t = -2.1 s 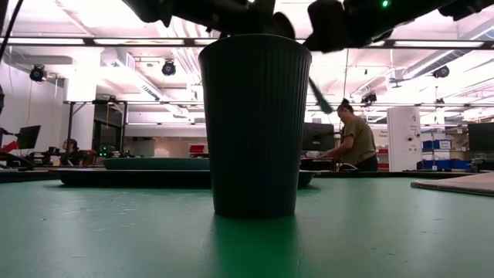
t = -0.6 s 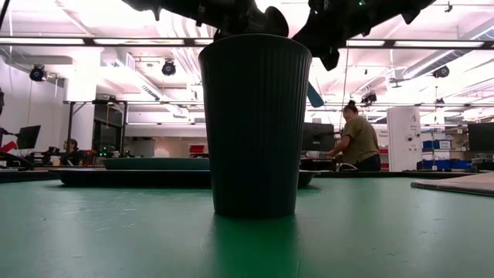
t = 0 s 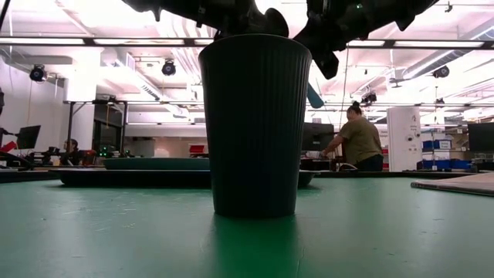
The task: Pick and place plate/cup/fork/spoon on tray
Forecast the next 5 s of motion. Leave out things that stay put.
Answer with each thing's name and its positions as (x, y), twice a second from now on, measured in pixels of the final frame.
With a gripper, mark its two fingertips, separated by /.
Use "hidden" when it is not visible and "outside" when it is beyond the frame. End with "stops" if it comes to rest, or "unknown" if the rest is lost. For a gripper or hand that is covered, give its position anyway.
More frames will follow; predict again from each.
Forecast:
robot's left gripper: (281, 34)/(281, 34) (281, 34)/(281, 34) (273, 40)/(277, 36) (249, 37)/(253, 33) (245, 38)/(249, 34) (242, 33)/(246, 28) (243, 32)/(246, 27) (243, 33)/(246, 27) (243, 32)/(246, 27) (243, 33)/(246, 28) (238, 29)/(241, 24)
robot's right gripper: (282, 51)/(282, 51) (282, 52)/(282, 53) (280, 72)/(280, 72) (267, 113)/(267, 113) (253, 134)/(253, 134) (261, 147)/(261, 147) (265, 153)/(268, 157) (264, 153)/(270, 160) (267, 158)/(276, 165) (272, 155)/(280, 158) (280, 147)/(280, 147)

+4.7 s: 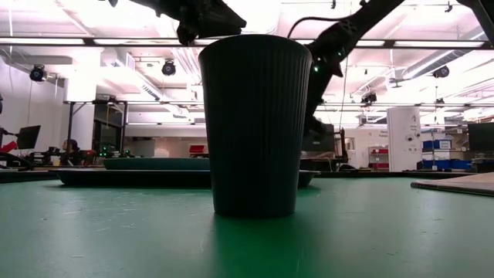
robot's left gripper: (243, 33)/(246, 28) (233, 25)/(236, 19) (231, 24)/(234, 19) (231, 24)/(234, 19) (231, 24)/(234, 19) (231, 24)/(234, 19) (231, 24)/(234, 19) (231, 24)/(234, 19) (227, 23)/(229, 18) (193, 11)/(192, 5) (169, 6)/outside
robot's right gripper: (276, 147)/(281, 149) (282, 158)/(282, 158) (282, 170)/(282, 170) (284, 170)/(284, 170) (279, 168)/(279, 168) (283, 169)/(283, 169) (278, 169)/(278, 169) (277, 169)/(277, 169) (276, 147)/(277, 147) (315, 94)/(315, 94) (346, 54)/(346, 54)

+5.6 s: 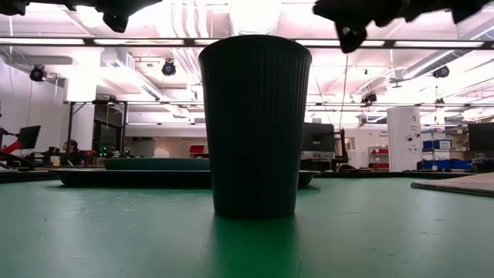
dark ribbed cup: (255, 122) (255, 122) (255, 122) (255, 122) (248, 110) (241, 98) (236, 93) (234, 112) (232, 131) (231, 147) (234, 152)
robot's left gripper: (164, 2)/outside (164, 2)/outside (164, 2)/outside (164, 2)/outside (164, 2)/outside (164, 1)/outside outside outside outside stops
robot's right gripper: (319, 2)/(319, 2) (276, 20)/(276, 21) (237, 49)/(232, 62) (240, 94)/(234, 106) (237, 73)/(236, 73) (226, 46)/(226, 46) (244, 84)/(244, 84) (237, 114)/(237, 114) (237, 123)/(237, 123) (240, 133)/(240, 133) (242, 139)/(242, 139)

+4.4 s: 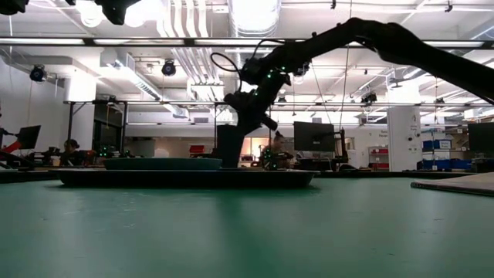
robot's left gripper: outside outside outside outside outside (165, 5)/outside (173, 30)/(174, 26) (159, 48)/(159, 48) (136, 53)/(136, 53) (140, 74)/(140, 74) (140, 68)/(140, 68)
robot's right gripper: (239, 132)/(239, 132) (242, 138)/(242, 138) (240, 138)/(243, 139) (236, 92)/(241, 95) (269, 37)/(270, 43) (336, 48)/(334, 51) (380, 46)/(377, 49) (393, 48)/(391, 49) (392, 71)/(389, 72) (390, 68)/(389, 68) (389, 73)/(387, 73)

